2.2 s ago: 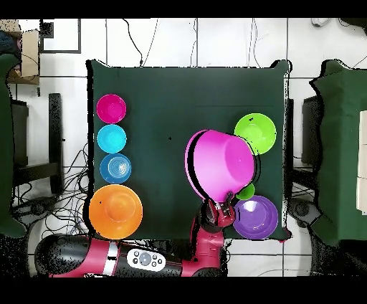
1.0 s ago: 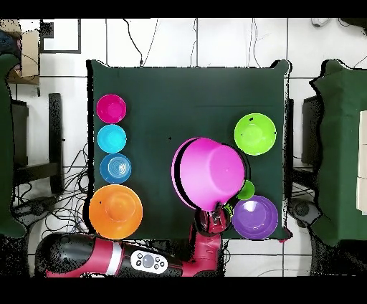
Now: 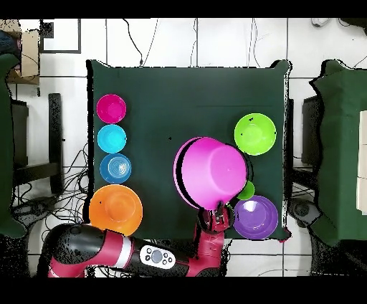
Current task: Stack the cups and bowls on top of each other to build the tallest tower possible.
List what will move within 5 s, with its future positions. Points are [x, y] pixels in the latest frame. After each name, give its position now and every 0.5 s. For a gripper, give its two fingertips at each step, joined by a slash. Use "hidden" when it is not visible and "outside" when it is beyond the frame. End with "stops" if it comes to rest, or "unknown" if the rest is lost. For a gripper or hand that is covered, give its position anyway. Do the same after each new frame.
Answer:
large pink bowl: [210, 173] [213, 171] [217, 170] [214, 172] [213, 173] [210, 182] [214, 184] [210, 183] [208, 182] [209, 181] [205, 177]
gripper: [221, 199]/[221, 199] [225, 196]/[225, 196] [226, 197]/[226, 197] [223, 199]/[223, 199] [222, 197]/[223, 202] [221, 192]/[223, 207] [222, 193]/[223, 207] [222, 193]/[223, 207] [221, 190]/[222, 205] [219, 186]/[221, 200] [215, 180]/[218, 192]

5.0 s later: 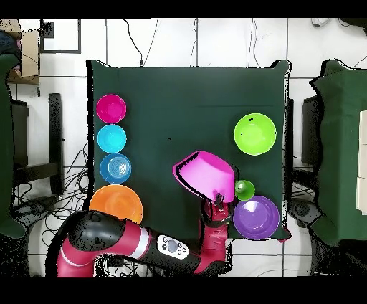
large pink bowl: [205, 177] [203, 178] [204, 182] [202, 182] [199, 181] [201, 179] [202, 179] [202, 177] [204, 174] stops
gripper: [214, 180]/[218, 191] [213, 183]/[216, 195] [213, 188]/[216, 201] [209, 191]/[212, 204] [207, 188]/[210, 201] [212, 187]/[215, 200] [213, 186]/[216, 199] [212, 185]/[215, 198] [215, 181]/[219, 194] stops

